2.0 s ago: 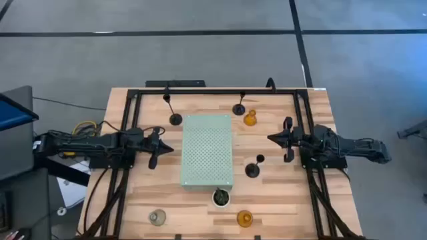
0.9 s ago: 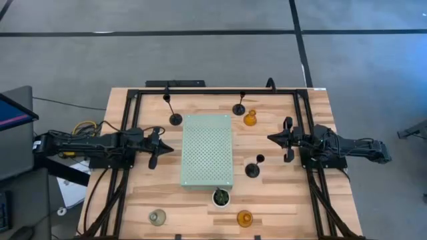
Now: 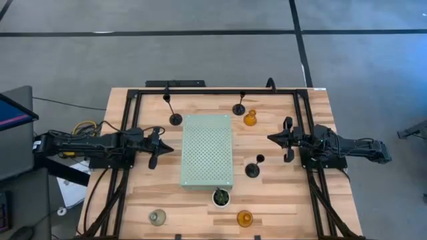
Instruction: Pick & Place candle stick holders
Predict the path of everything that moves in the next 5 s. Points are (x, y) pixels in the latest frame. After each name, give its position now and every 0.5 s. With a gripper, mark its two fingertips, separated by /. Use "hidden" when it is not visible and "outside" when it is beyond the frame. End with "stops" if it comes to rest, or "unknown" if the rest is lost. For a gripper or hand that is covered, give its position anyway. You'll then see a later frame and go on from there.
robot's left gripper: (174, 150)/(174, 150) (174, 150)/(174, 150) (174, 150)/(174, 150) (174, 150)/(174, 150) (176, 146)/(176, 146) (176, 143)/(176, 143) (173, 125)/(173, 125) (171, 122)/(171, 122) (166, 115)/(170, 119) (162, 106)/(169, 111) (166, 104)/(172, 110)

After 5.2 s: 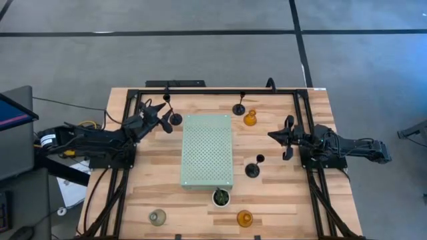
black candlestick holder: (172, 111) (172, 111) (172, 110) (172, 110) (171, 105) (173, 95) (179, 94) (189, 100) (192, 111) (193, 117) (193, 120)
robot's left gripper: (166, 103)/(172, 108) (169, 101)/(175, 106) (169, 100)/(174, 103) (171, 101)/(172, 102) (171, 101)/(172, 102) (172, 89)/(172, 90) (178, 80)/(179, 80) (190, 92)/(191, 92) (193, 105)/(194, 106) (195, 110)/(195, 111) (197, 112)/(197, 113)

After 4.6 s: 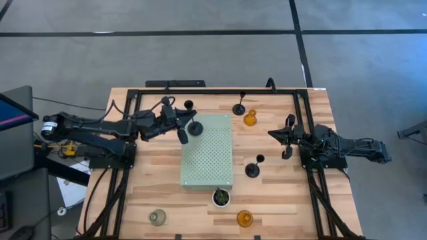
robot's left gripper: (195, 110)/(195, 111) (196, 111)/(198, 114) (190, 104)/(194, 111) (186, 102)/(191, 112) (185, 103)/(191, 113) (178, 113)/(182, 124) (178, 133)/(178, 142) (187, 146)/(187, 149) (188, 153)/(188, 153) stops

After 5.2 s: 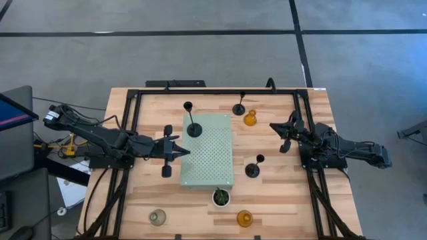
robot's left gripper: (190, 152)/(190, 152) (190, 153)/(190, 154) (190, 153)/(190, 154) (190, 153)/(190, 154) (190, 153)/(190, 154) (190, 152)/(190, 152) (171, 144)/(171, 144) (172, 148)/(172, 148) stops
robot's right gripper: (269, 124)/(269, 124) (269, 124)/(269, 124) (269, 124)/(269, 124) (270, 124)/(270, 124) (269, 124)/(269, 124) (270, 124)/(270, 124) (270, 124)/(270, 124) (268, 144)/(268, 144) (266, 152)/(266, 152) (262, 163)/(262, 163) (258, 164)/(257, 159)

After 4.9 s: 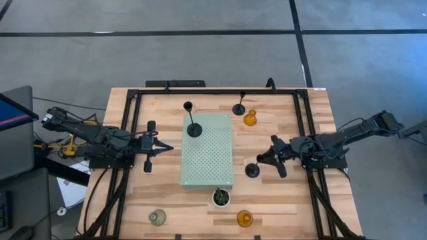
black candlestick holder: (255, 166) (255, 166) (255, 164) (254, 156) (254, 147) (234, 132) (218, 120) (210, 115) (210, 113) (211, 114) (213, 116)
robot's right gripper: (258, 161)/(258, 158) (256, 171)/(254, 163) (250, 167)/(250, 165) (252, 163)/(252, 163) (248, 145)/(248, 144) (230, 124)/(230, 124) (211, 113)/(211, 113) (204, 111)/(204, 111) (205, 110)/(205, 110) (206, 112)/(206, 112) (207, 114)/(207, 114)

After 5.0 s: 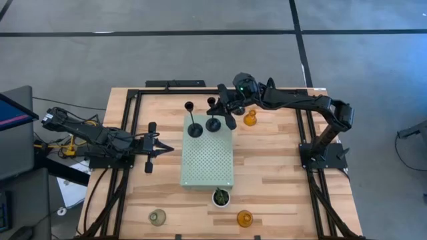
robot's right gripper: (207, 114)/(207, 114) (208, 117)/(208, 117) (207, 118)/(207, 118) (208, 119)/(208, 119) (209, 120)/(208, 115) (220, 118)/(218, 107) (239, 117)/(239, 110) (243, 124)/(243, 121) (249, 124)/(249, 124) (248, 115)/(248, 115) (243, 111)/(244, 109)

